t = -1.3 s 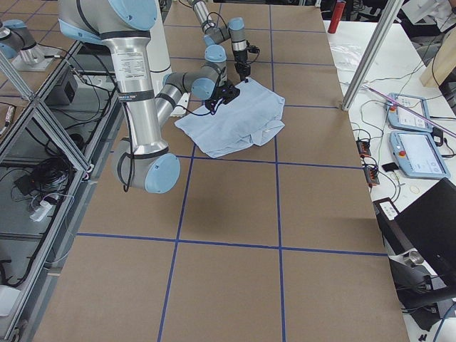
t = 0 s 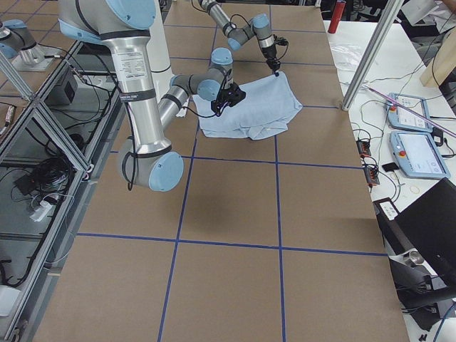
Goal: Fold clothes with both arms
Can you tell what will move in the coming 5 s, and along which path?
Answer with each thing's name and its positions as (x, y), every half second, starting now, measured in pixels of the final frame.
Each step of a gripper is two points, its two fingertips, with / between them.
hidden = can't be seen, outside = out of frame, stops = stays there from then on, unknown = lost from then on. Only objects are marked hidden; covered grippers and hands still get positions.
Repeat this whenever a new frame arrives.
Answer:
light blue shirt: (251, 108) (254, 106) (257, 105) stops
robot's left gripper: (279, 76)/(279, 76) (297, 76)/(297, 76) (288, 69)/(291, 70) stops
robot's right gripper: (233, 105)/(220, 114) (231, 106)/(218, 116) (224, 105)/(212, 115) (218, 107)/(205, 116) (219, 106)/(206, 114) (220, 108)/(208, 116) (220, 110)/(210, 116) (217, 111)/(212, 115) (218, 107)/(207, 114) stops

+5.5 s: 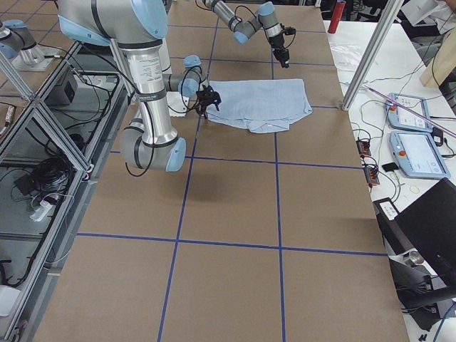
robot's left gripper: (284, 68)/(288, 68) (284, 68)/(287, 68) (284, 68)/(287, 68) (284, 68)/(287, 68) (278, 69)/(281, 69) (247, 73)/(250, 73) (226, 75)/(229, 75) (215, 80)/(219, 81) (210, 82)/(214, 83) stops
robot's right gripper: (218, 111)/(206, 118) (218, 111)/(207, 118) (216, 111)/(208, 116) (214, 113)/(211, 114) (212, 112)/(212, 112) (210, 110)/(209, 110) (208, 109)/(207, 109) stops

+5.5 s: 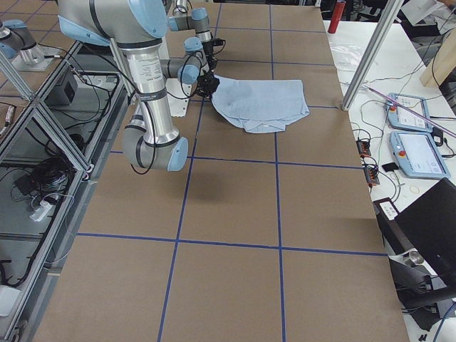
light blue shirt: (259, 103) (261, 103) (263, 103) (265, 103) (269, 103) (273, 103) stops
robot's left gripper: (212, 77)/(212, 77) (213, 66)/(213, 66) (225, 58)/(225, 58) (254, 61)/(254, 61) (278, 68)/(278, 68) (293, 74)/(293, 74) (297, 77)/(297, 77) (297, 74)/(301, 73) (290, 58)/(292, 59) (286, 32)/(286, 33) (280, 14)/(278, 16)
robot's right gripper: (212, 100)/(211, 100) (213, 90)/(213, 90) (225, 84)/(225, 84) (260, 87)/(260, 87) (283, 94)/(283, 94) (294, 101)/(294, 101) (297, 105)/(296, 106) (305, 103)/(293, 111) (309, 122)/(296, 133) (297, 150)/(286, 165) (268, 189)/(266, 210)

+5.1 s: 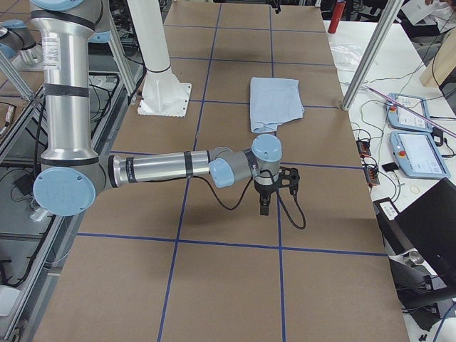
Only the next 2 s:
robot's left gripper: (279, 12)/(278, 14) (279, 1)/(277, 4) outside/(275, 3) stops

